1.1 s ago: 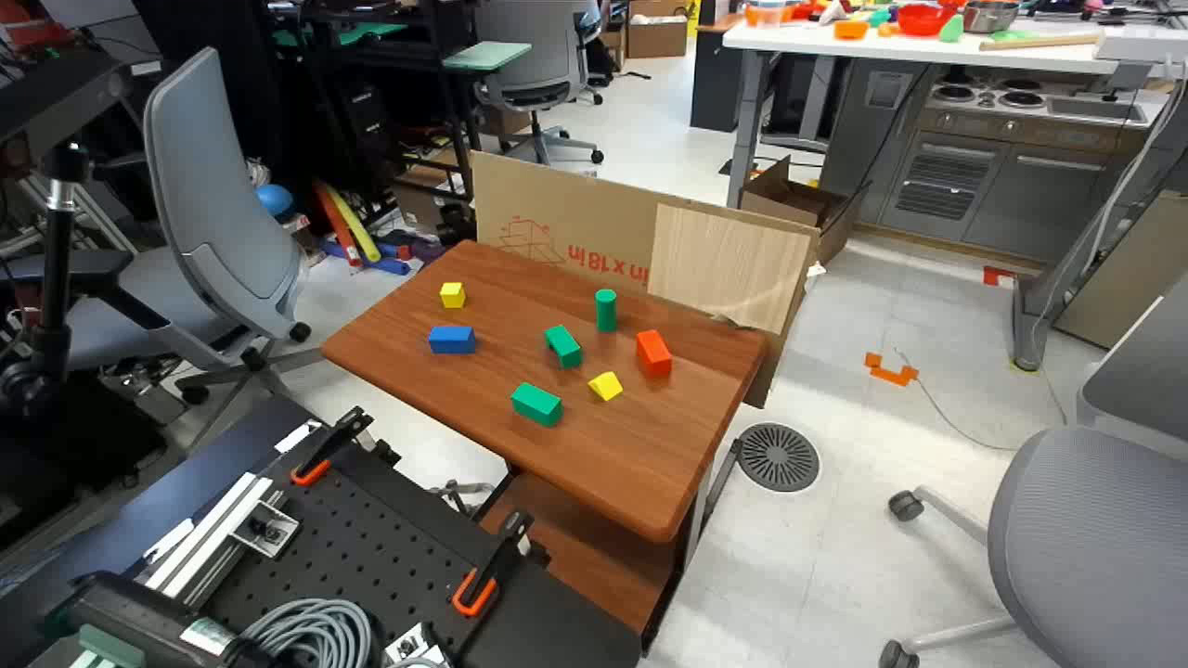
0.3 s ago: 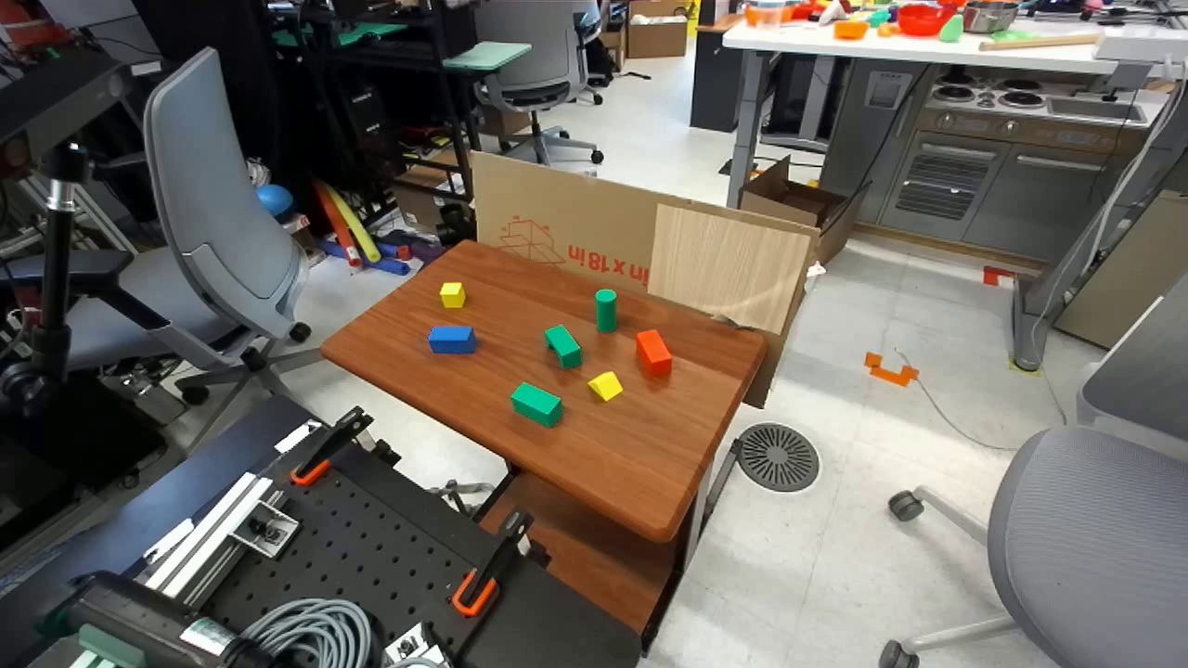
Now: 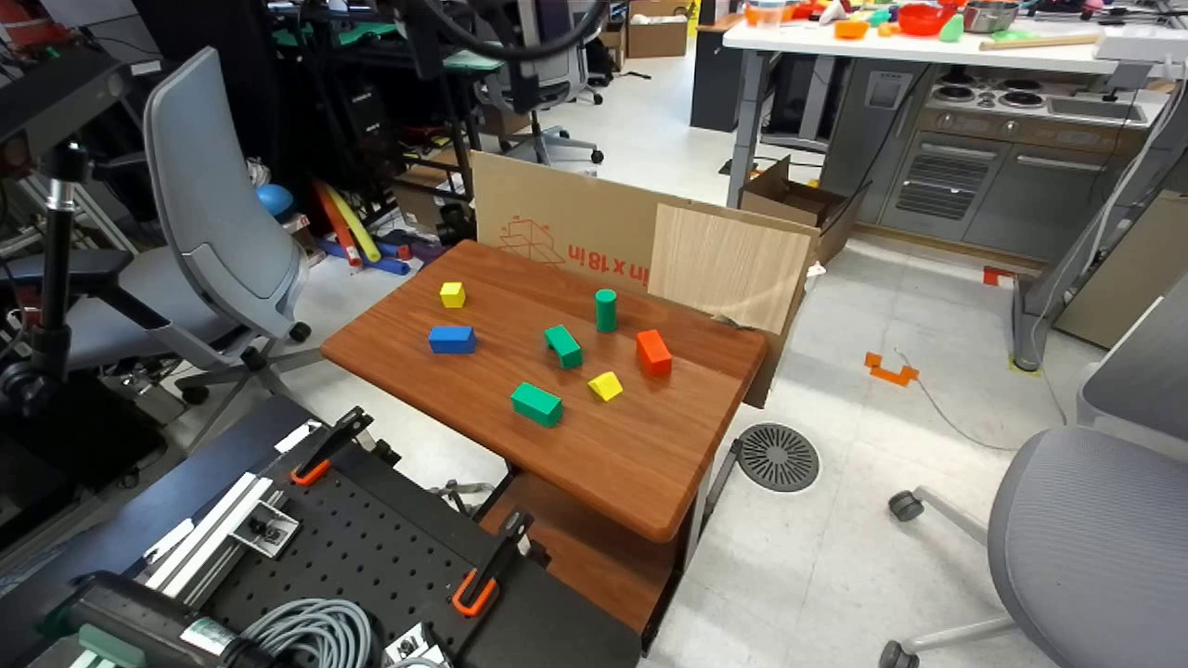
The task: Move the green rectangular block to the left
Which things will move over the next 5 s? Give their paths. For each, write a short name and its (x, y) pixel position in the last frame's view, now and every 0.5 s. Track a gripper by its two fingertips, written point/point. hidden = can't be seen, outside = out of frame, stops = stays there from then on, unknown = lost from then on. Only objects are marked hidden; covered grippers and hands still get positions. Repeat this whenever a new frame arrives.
green arch block: (562, 347) (562, 347) (562, 347) (562, 347) (562, 347) (562, 347) (562, 347) (559, 348) (556, 340) (549, 314) (538, 298)
gripper: (527, 110)/(438, 79) (595, 237)/(520, 216) (622, 279)/(552, 272) (630, 287)/(565, 296) (612, 296)/(550, 308) (595, 308)/(534, 319) (588, 331)/(529, 340) (575, 341)/(539, 346) (563, 338)/(543, 341) (557, 303)/(539, 311) (541, 291)/(526, 302)

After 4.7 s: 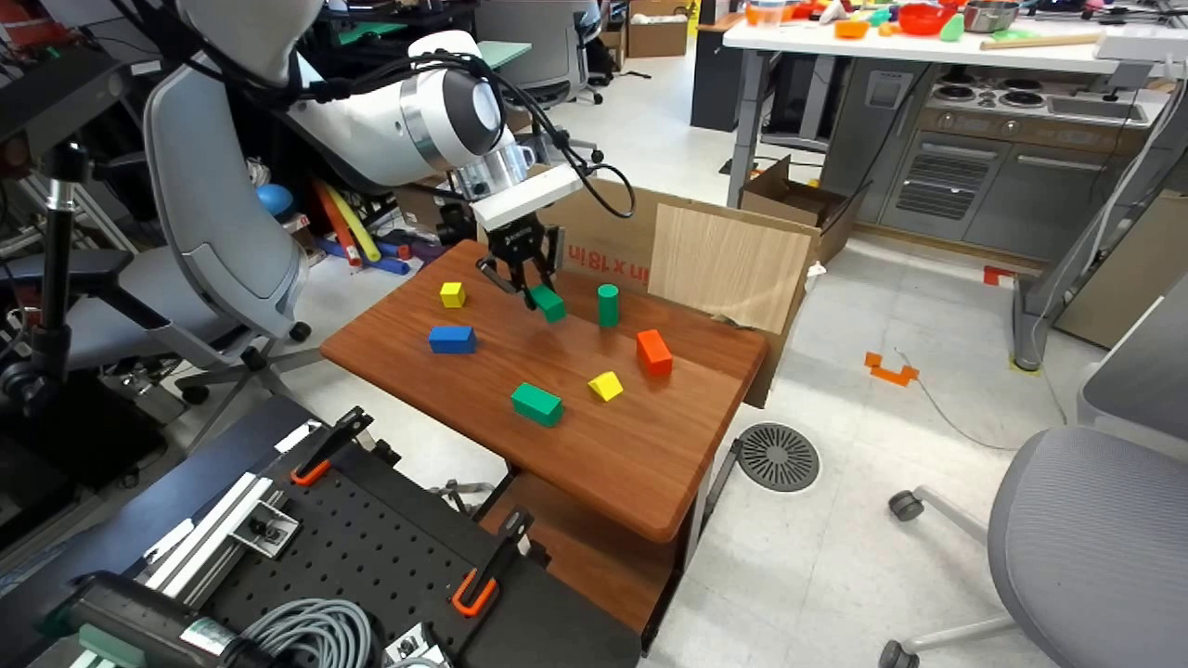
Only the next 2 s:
gripper: (551, 297)/(534, 307) (535, 290)/(521, 302) (524, 298)/(511, 309) (535, 282)/(505, 310) (560, 259)/(508, 282)

